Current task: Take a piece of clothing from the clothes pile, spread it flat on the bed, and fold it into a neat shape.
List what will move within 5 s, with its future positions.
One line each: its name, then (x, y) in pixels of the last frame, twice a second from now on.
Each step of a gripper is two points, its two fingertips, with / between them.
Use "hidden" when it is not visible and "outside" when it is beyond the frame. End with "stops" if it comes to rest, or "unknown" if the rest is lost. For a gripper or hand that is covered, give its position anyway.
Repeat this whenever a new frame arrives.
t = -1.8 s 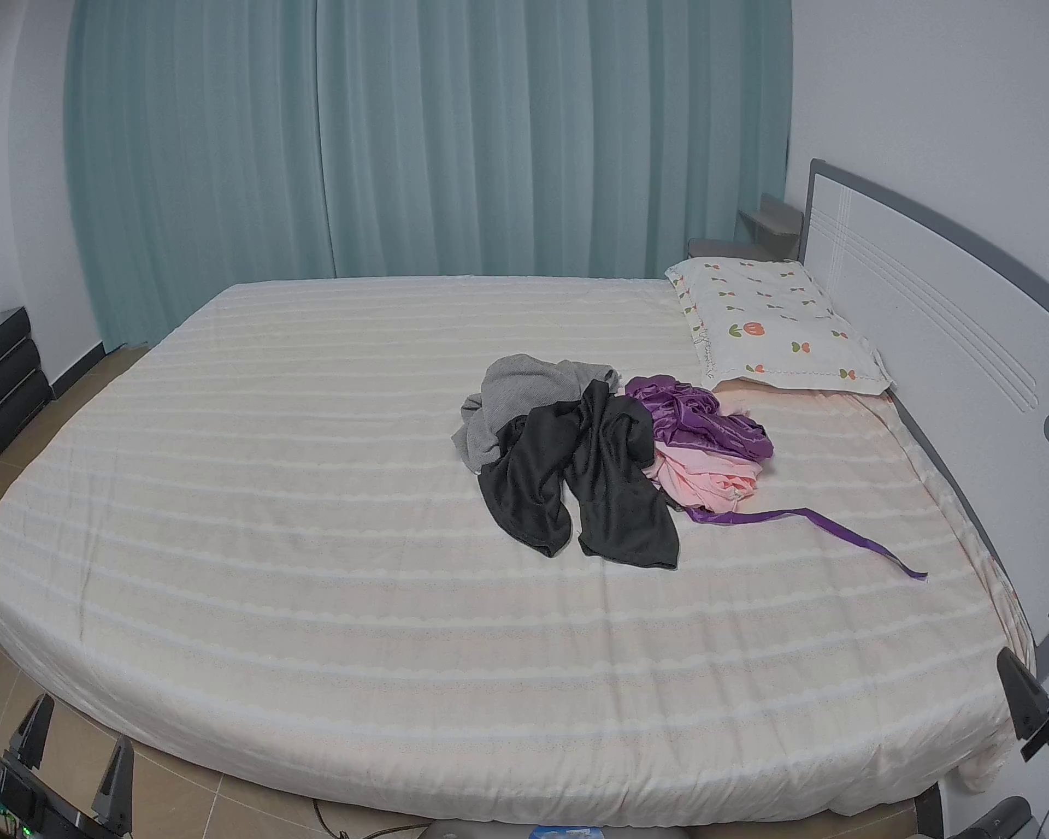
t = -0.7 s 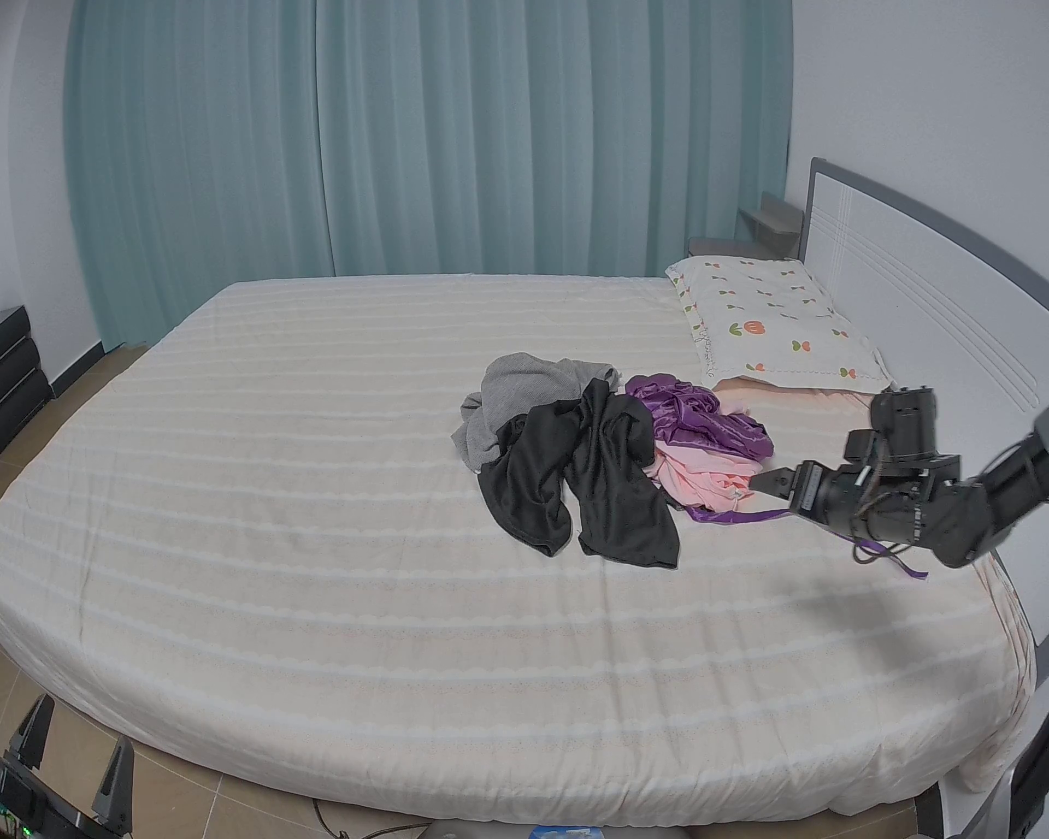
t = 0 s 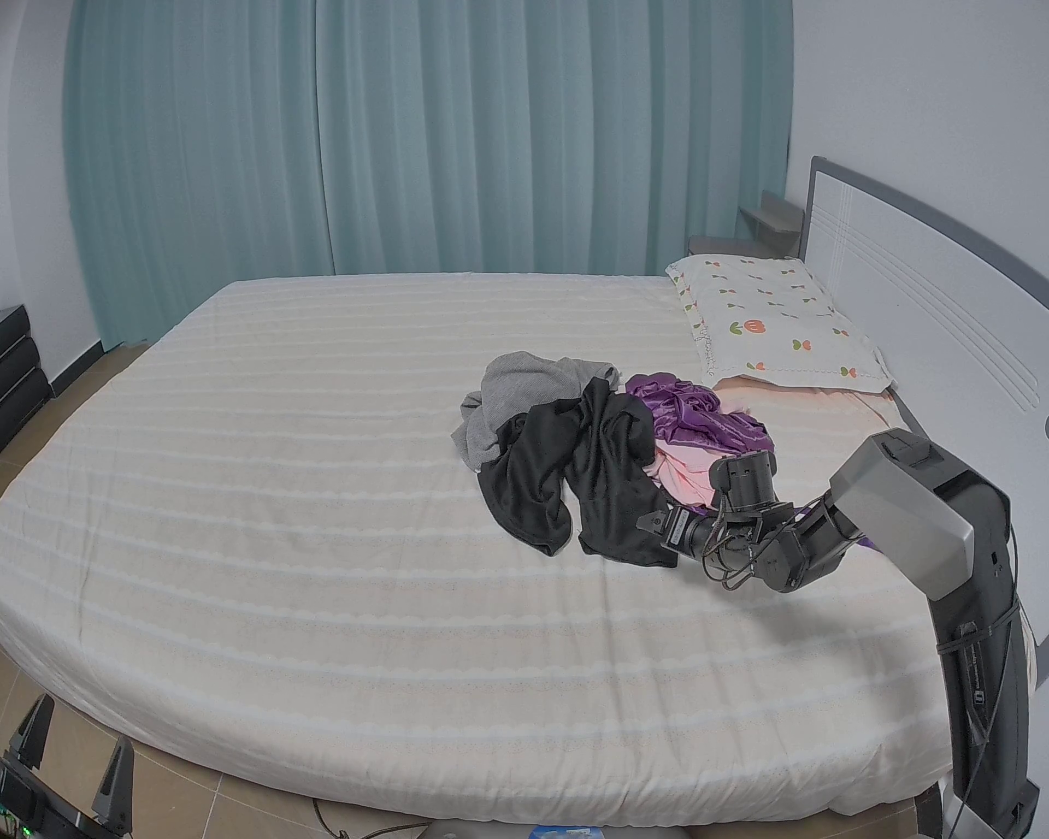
black T-shirt: (580, 470) (580, 470) (580, 468) (580, 465) (585, 469) (601, 478) (627, 485) (635, 483) (635, 477) (634, 472) (634, 465)
robot's left gripper: (52, 699)/(126, 740) (52, 699)/(126, 740) (52, 699)/(126, 740) (52, 699)/(126, 740) (52, 699)/(126, 740) (52, 698)/(127, 740) (1, 631)/(54, 670) (131, 632)/(200, 667) (277, 614)/(359, 634) (444, 597)/(535, 603) (500, 570)/(584, 564)
robot's right gripper: (644, 523)/(698, 547) (627, 528)/(681, 550) (626, 536)/(646, 544) (640, 532)/(644, 535) (670, 516)/(674, 519) (725, 449)/(728, 453) (755, 398)/(758, 403) (762, 345)/(764, 350) (756, 306)/(760, 310) (741, 302)/(744, 306) (738, 292)/(741, 297)

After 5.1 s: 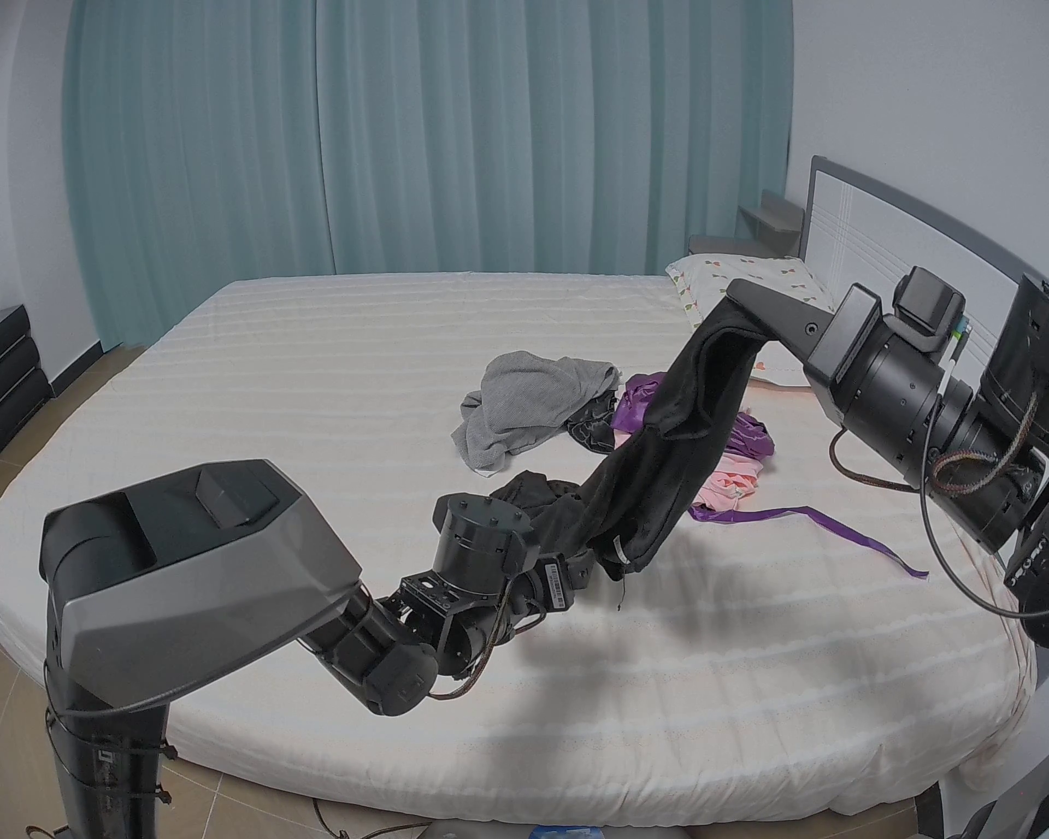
black T-shirt: (634, 464) (645, 456) (653, 452) (658, 457) (654, 471) (644, 464) (607, 462) (584, 488) (583, 523) (582, 558) (582, 567)
robot's left gripper: (501, 567)/(584, 557) (491, 524)/(566, 503) (443, 505)/(515, 485) (434, 510)/(498, 496) (447, 490)/(452, 488) (412, 466)/(417, 463) (386, 375)/(391, 370) (394, 471)/(399, 466) (407, 535)/(412, 530) (405, 556)/(410, 552) (405, 555)/(410, 550)
robot's right gripper: (734, 290)/(738, 295) (739, 268)/(742, 273) (773, 222)/(775, 227) (784, 224)/(786, 229) (787, 257)/(790, 262) (789, 274)/(791, 278) (804, 204)/(806, 208) (752, 387)/(755, 391) (738, 452)/(741, 456) (731, 475)/(734, 478) (728, 476)/(731, 479)

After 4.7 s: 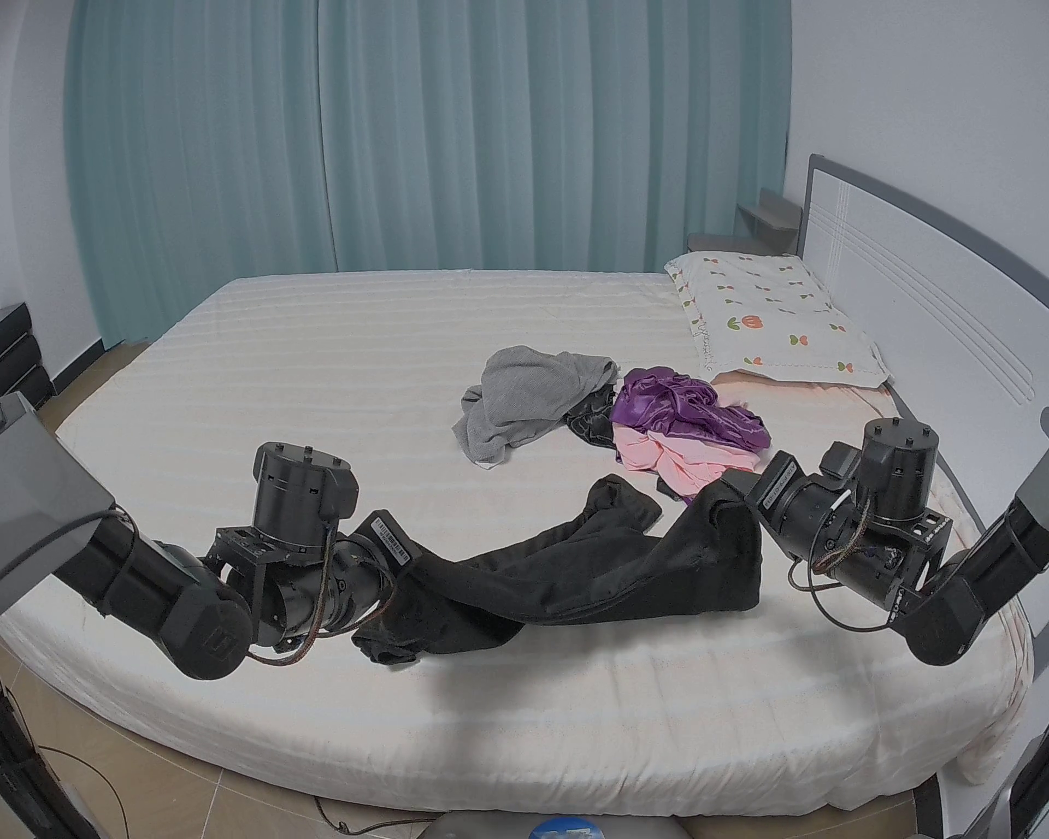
black T-shirt: (582, 572) (583, 564) (583, 557) (588, 560) (595, 570) (595, 574) (595, 579) (592, 589) (588, 588) (575, 529) (573, 505)
robot's left gripper: (405, 561)/(410, 557) (404, 552)/(408, 548) (394, 541)/(399, 536) (393, 536)/(398, 532) (392, 534)/(396, 529) (389, 527)/(393, 522) (384, 525)/(389, 520) (375, 532)/(379, 527) (368, 547)/(372, 542) (309, 506)/(314, 500) (290, 348)/(294, 341)
robot's right gripper: (729, 476)/(732, 480) (727, 476)/(730, 479) (730, 471)/(733, 475) (736, 470)/(739, 473) (731, 461)/(734, 464) (730, 449)/(733, 453) (731, 448)/(734, 451) (741, 455)/(744, 459) (780, 475)/(783, 479) (879, 381)/(880, 386) (913, 211)/(914, 218)

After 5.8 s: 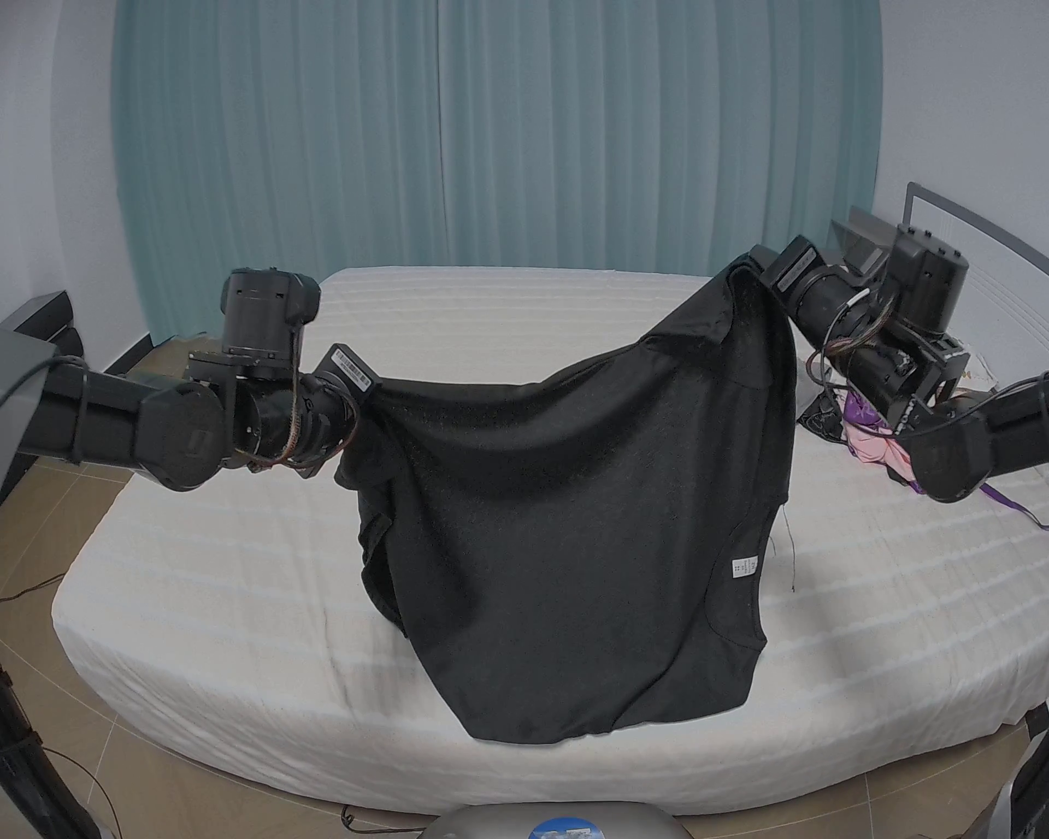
black T-shirt: (585, 518) (573, 571) (563, 603) (559, 608) (562, 621) (560, 623) (559, 623) (559, 624) (559, 624) (561, 623) (563, 617)
robot's left gripper: (363, 412)/(368, 407) (384, 462)/(388, 457) (382, 525)/(420, 480) (349, 514)/(391, 460) (359, 572)/(406, 523) (351, 529)/(388, 469) (351, 540)/(386, 475) (342, 567)/(376, 502) (329, 567)/(358, 500) stops
robot's right gripper: (756, 257)/(760, 261) (712, 350)/(716, 353) (671, 411)/(703, 433) (690, 402)/(737, 439) (682, 474)/(729, 506) (680, 484)/(723, 523) (667, 504)/(710, 548) (663, 501)/(707, 545) (666, 506)/(709, 546) (691, 493)/(694, 496) (688, 423)/(693, 429)

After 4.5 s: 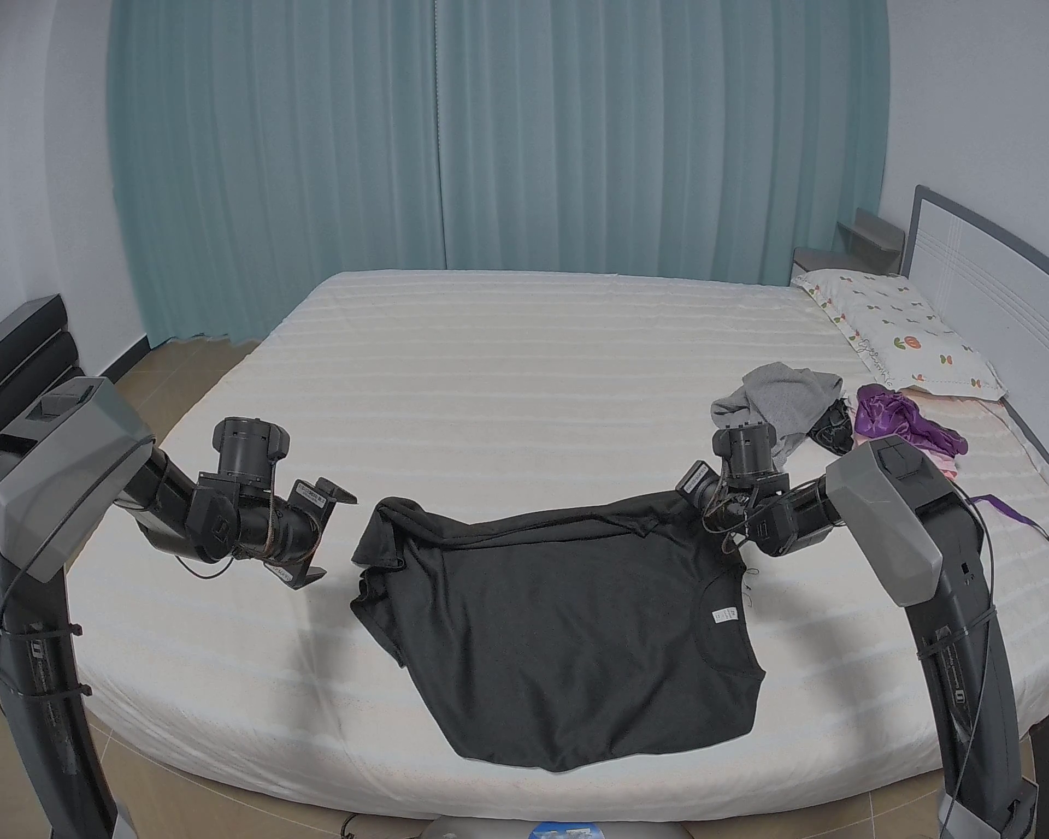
black T-shirt: (561, 623) (563, 617) (564, 616) (564, 615) (564, 599) (564, 585) (551, 584) stops
robot's left gripper: (324, 571)/(354, 504) (323, 570)/(352, 503) (325, 578)/(355, 513) (324, 602)/(357, 535) (330, 620)/(364, 553) (333, 629)/(368, 562) (333, 620)/(370, 555) (315, 618)/(366, 572) (314, 626)/(370, 586) (326, 615)/(383, 578) (363, 599)/(366, 597)
robot's right gripper: (691, 493)/(694, 496) (688, 423)/(693, 429) (666, 440)/(707, 478) (689, 499)/(730, 541) (724, 556)/(766, 601) (723, 579)/(765, 623) stops

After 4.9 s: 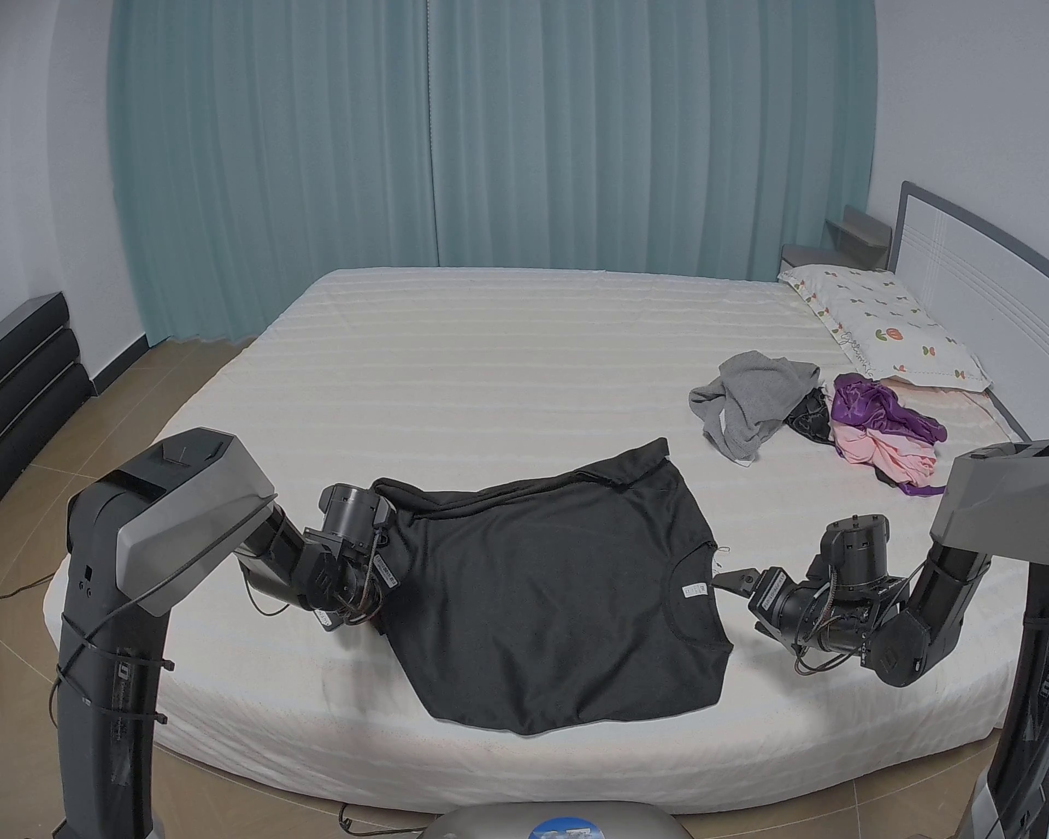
black T-shirt: (544, 588) (543, 588) (535, 589) (526, 590) (518, 589) (511, 585) (507, 575) stops
robot's left gripper: (361, 599)/(371, 592) (349, 593)/(352, 590) (308, 595)/(312, 594) (265, 605)/(268, 603) (249, 608)/(253, 606) (250, 595)/(253, 593) (261, 584)/(264, 581) (274, 585)/(277, 582) (277, 595)/(280, 592) stops
robot's right gripper: (716, 582)/(758, 625) (715, 584)/(757, 626) (704, 584)/(746, 625) (685, 603)/(734, 635) (707, 632)/(714, 635) (736, 564)/(738, 566) (737, 503)/(740, 505) (707, 495)/(732, 517) (686, 540)/(732, 573) (675, 566)/(697, 578) (664, 527)/(667, 529)

